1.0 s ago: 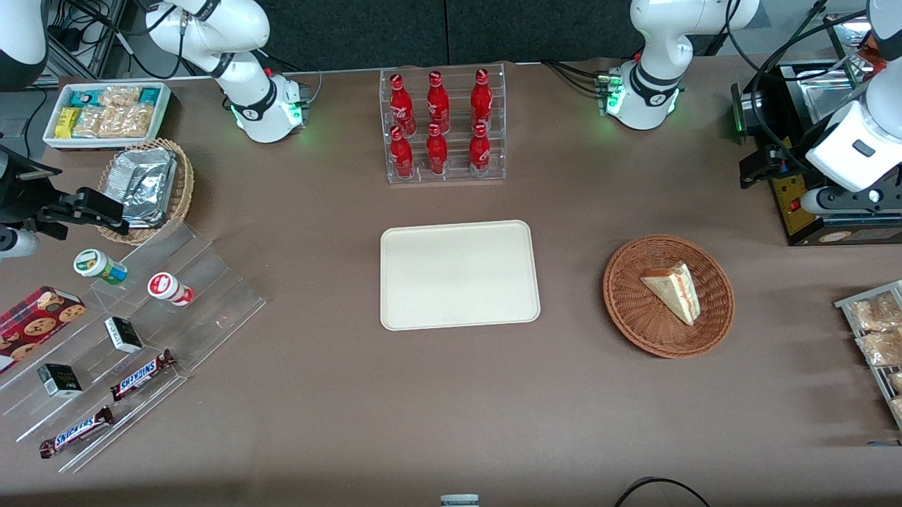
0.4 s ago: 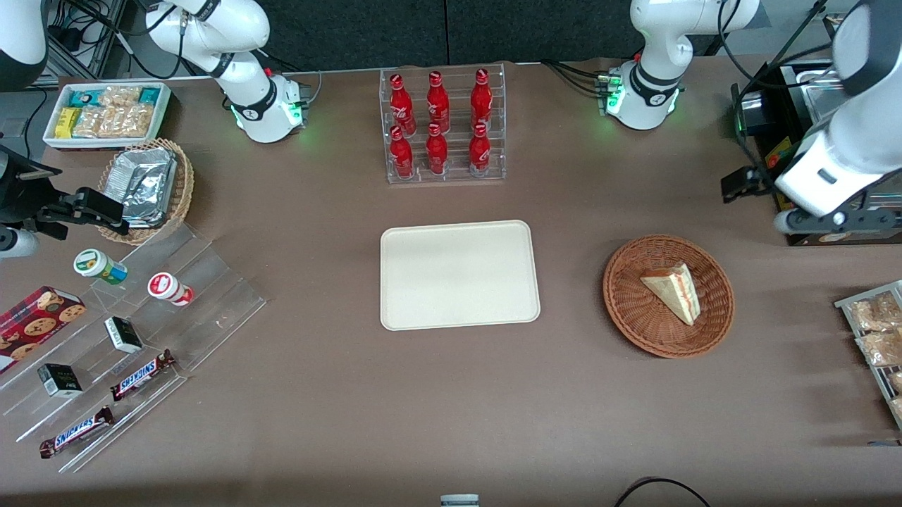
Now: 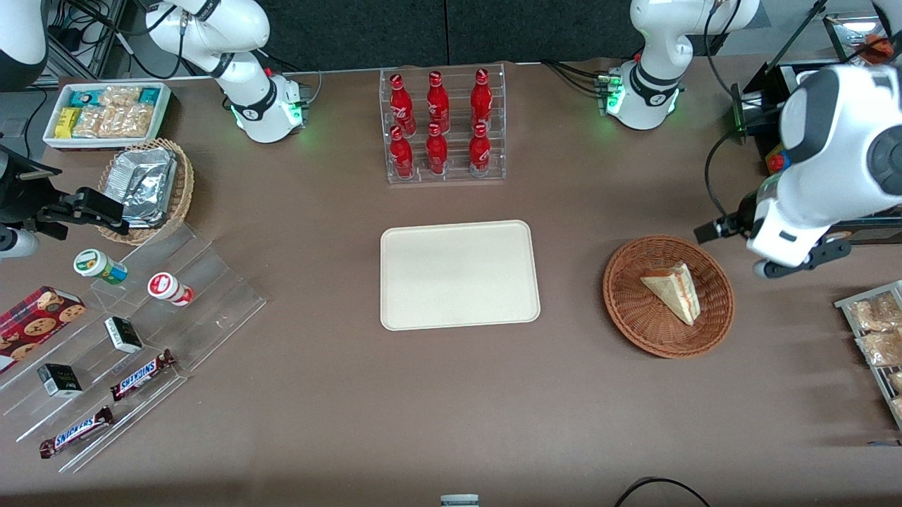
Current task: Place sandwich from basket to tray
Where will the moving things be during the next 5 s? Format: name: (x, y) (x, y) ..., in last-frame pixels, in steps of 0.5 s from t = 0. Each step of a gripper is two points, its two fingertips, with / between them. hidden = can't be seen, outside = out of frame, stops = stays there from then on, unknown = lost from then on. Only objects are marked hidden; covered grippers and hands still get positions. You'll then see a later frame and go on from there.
triangular sandwich: (675, 290) (675, 290) (675, 290) (675, 290) (675, 289) (674, 284) (673, 279) (665, 273) (604, 266) (542, 265) (500, 268)
gripper: (703, 235)/(750, 220) (687, 265)/(725, 244) (677, 274)/(712, 253) (674, 282)/(705, 261) (670, 292)/(699, 270) (666, 292)/(690, 272) (670, 279)/(680, 271) (663, 258)/(670, 254) (597, 243)/(604, 241) (537, 241)/(544, 239) (485, 245)/(492, 244)

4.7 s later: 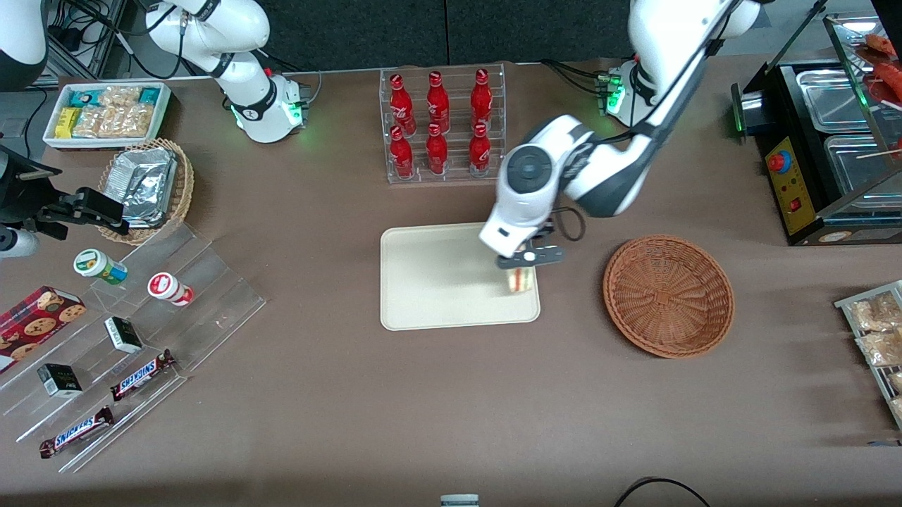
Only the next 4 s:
triangular sandwich: (519, 266) (488, 269) (463, 271) stops
gripper: (516, 243)/(523, 242) (472, 247)/(478, 247) (464, 254)/(470, 254) (466, 257)/(472, 257) (453, 259)/(483, 257) (451, 263)/(489, 259) (485, 272)/(528, 259) (584, 277)/(631, 262) (680, 211)/(734, 209)

